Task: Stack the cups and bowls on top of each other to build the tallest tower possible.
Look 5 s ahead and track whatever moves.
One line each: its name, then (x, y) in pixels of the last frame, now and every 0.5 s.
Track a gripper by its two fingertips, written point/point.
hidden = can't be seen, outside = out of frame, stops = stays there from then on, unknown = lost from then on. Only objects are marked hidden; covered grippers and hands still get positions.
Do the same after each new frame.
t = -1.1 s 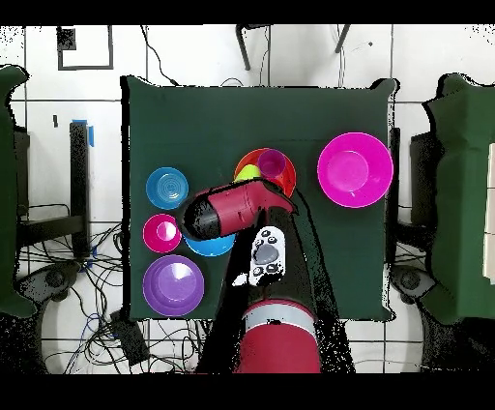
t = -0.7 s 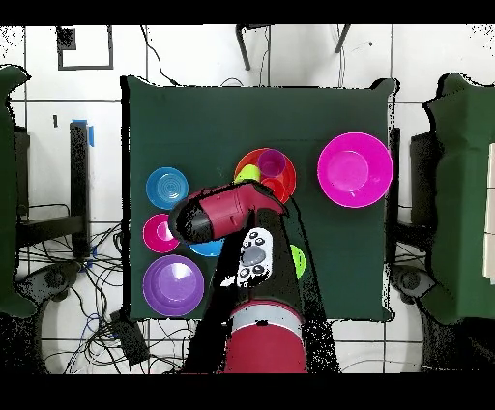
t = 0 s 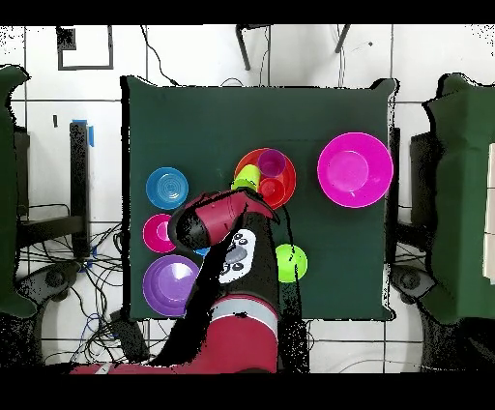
gripper: (226, 194)/(240, 195) (232, 197)/(245, 198) (233, 194)/(247, 196) (232, 191)/(246, 193) (230, 187)/(244, 189) (230, 186)/(244, 188) (230, 186)/(244, 188) (234, 184)/(248, 187) (232, 181)/(246, 183) (228, 176)/(242, 179) (230, 172)/(245, 175)

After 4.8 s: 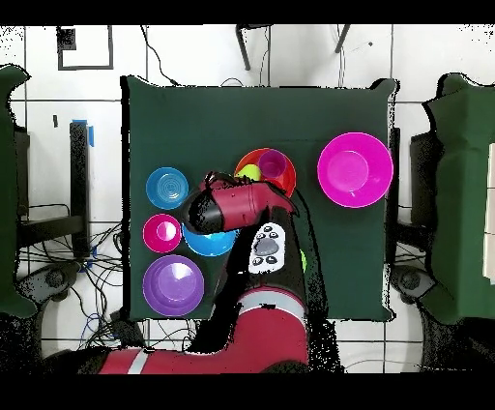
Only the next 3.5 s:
gripper: (229, 173)/(243, 176) (231, 169)/(245, 173) (229, 163)/(244, 167) (228, 159)/(243, 162) (230, 156)/(245, 160) (235, 154)/(249, 158) (236, 154)/(250, 158) (235, 159)/(249, 163)

